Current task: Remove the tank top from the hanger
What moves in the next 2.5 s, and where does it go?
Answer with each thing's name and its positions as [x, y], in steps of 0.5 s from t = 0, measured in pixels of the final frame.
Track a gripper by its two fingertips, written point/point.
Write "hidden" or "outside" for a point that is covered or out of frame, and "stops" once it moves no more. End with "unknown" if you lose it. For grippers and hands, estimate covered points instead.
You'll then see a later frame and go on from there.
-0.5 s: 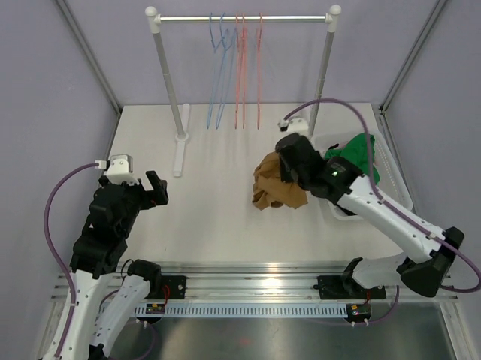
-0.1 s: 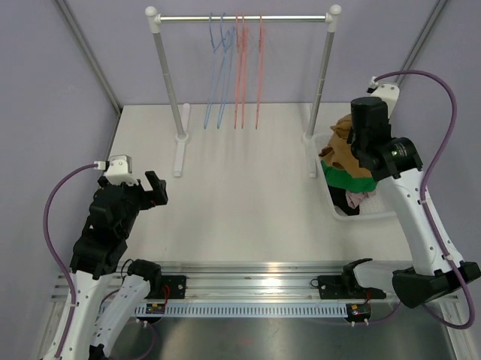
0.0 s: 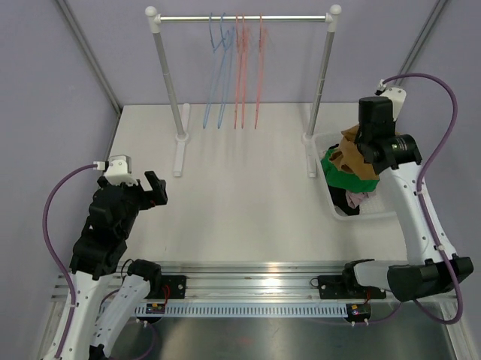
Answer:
brown tank top: [358, 154] [355, 164] [352, 174] stops
robot's left gripper: [133, 184]/[164, 181] [133, 184]/[163, 181] [131, 184]/[161, 180] [113, 188]/[144, 179] [102, 202]/[135, 193] [97, 215]/[131, 206]
robot's right gripper: [371, 137]/[371, 137] [356, 181]/[357, 181] [354, 161]/[377, 175] [352, 149]/[379, 160] [349, 185]/[381, 187] [355, 197]/[387, 198]

